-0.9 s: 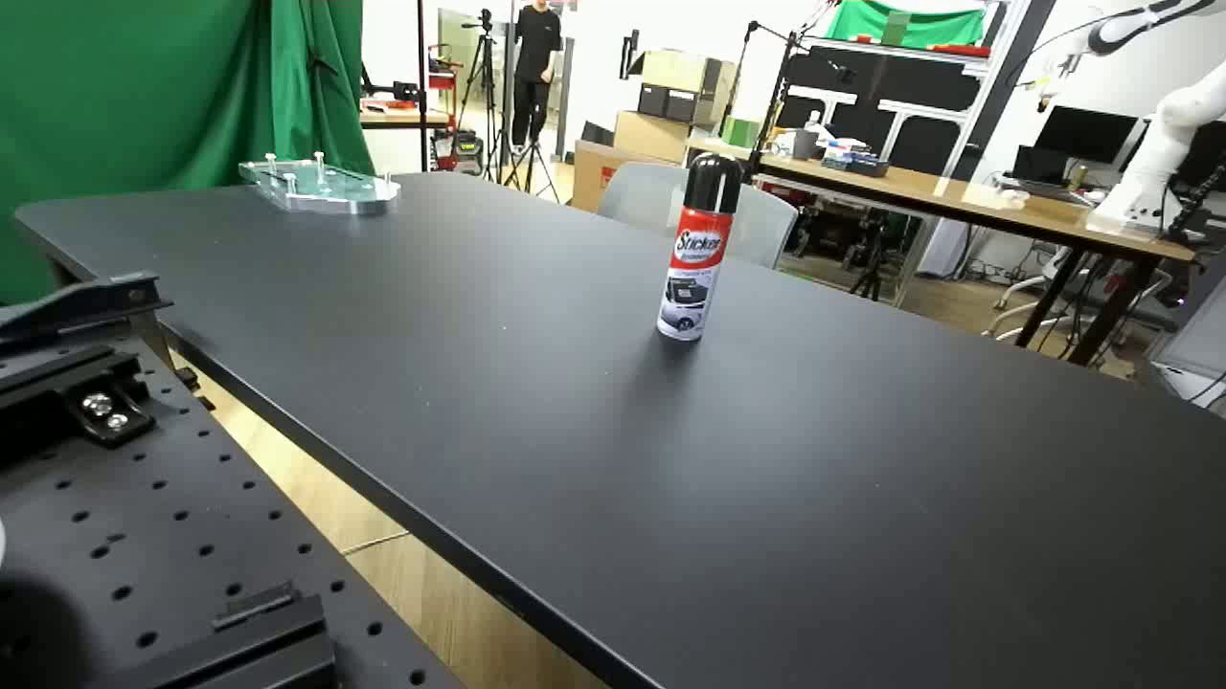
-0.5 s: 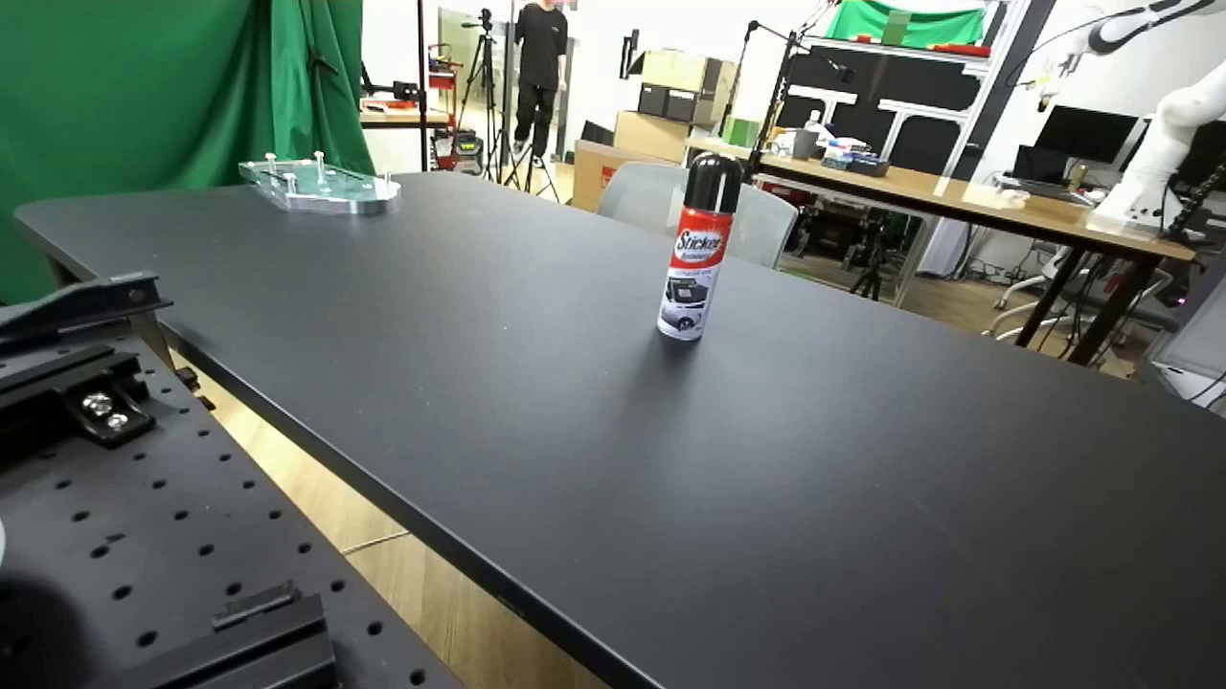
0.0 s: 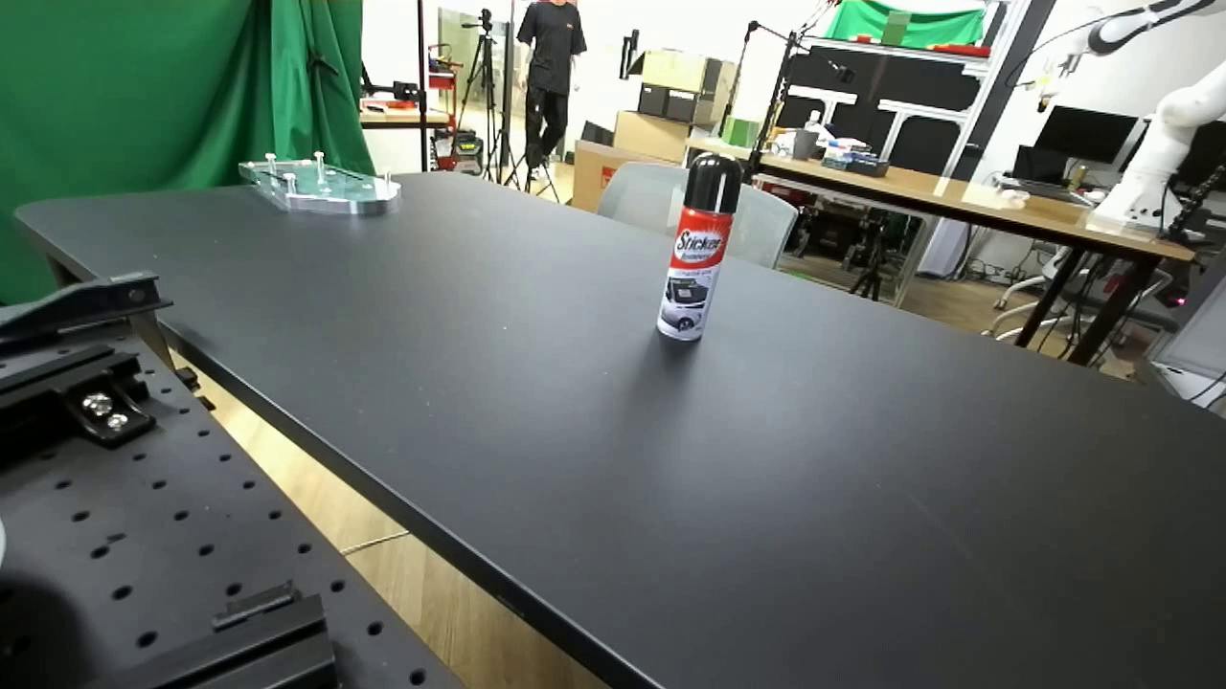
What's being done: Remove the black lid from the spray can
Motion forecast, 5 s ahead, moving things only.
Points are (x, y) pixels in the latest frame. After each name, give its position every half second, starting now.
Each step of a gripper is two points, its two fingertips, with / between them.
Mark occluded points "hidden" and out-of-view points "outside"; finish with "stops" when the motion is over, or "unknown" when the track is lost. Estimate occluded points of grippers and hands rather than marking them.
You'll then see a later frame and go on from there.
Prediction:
black spray can lid: (713, 184) (713, 184) (713, 184) (713, 184) (713, 184) (713, 184) (713, 184) (713, 184) (711, 180) (699, 176) (674, 172)
gripper: outside outside (825, 13)/(692, 30) (821, 24)/(690, 40) (822, 90)/(710, 97) (791, 120)/(695, 118) (773, 148)/(681, 142) (754, 169)/(681, 163) (739, 173)/(688, 167) (747, 146)/(695, 142) (736, 116)/(684, 114)

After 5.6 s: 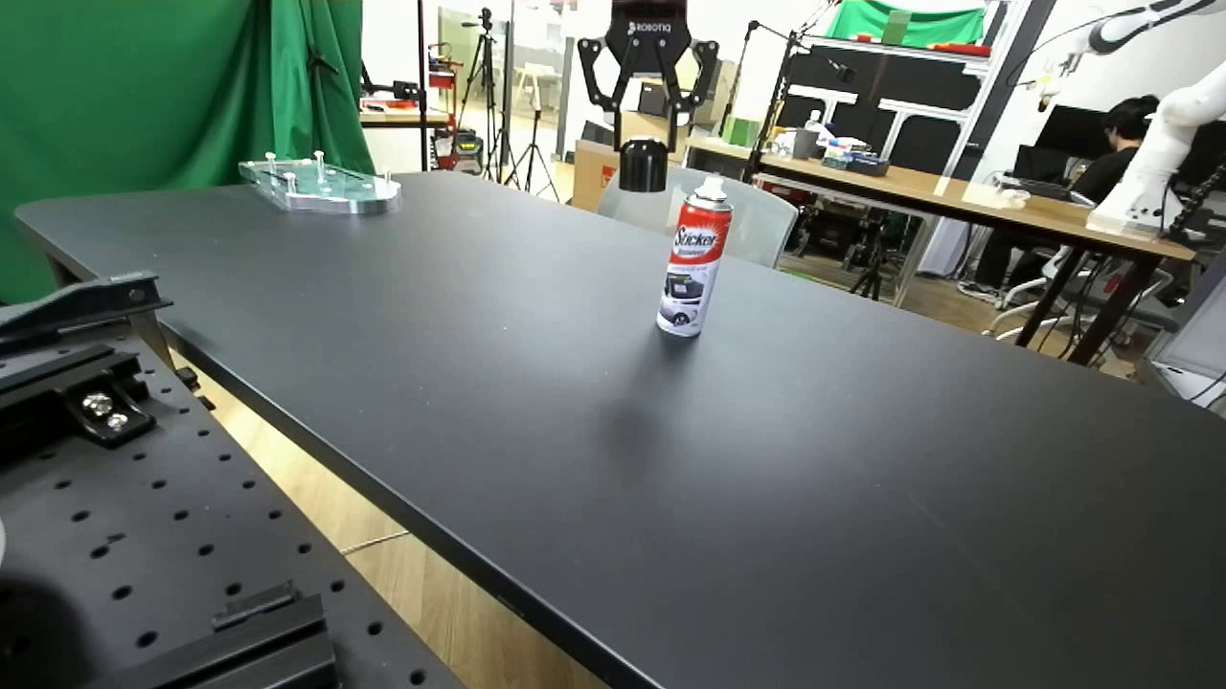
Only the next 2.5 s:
black spray can lid: (644, 167) (634, 198) (624, 229) (610, 253) (599, 271) (598, 274)
gripper: (667, 154)/(620, 154) (660, 187)/(614, 186) (648, 217)/(604, 216) (630, 248)/(588, 246) (621, 259)/(580, 258) (632, 248)/(565, 246)

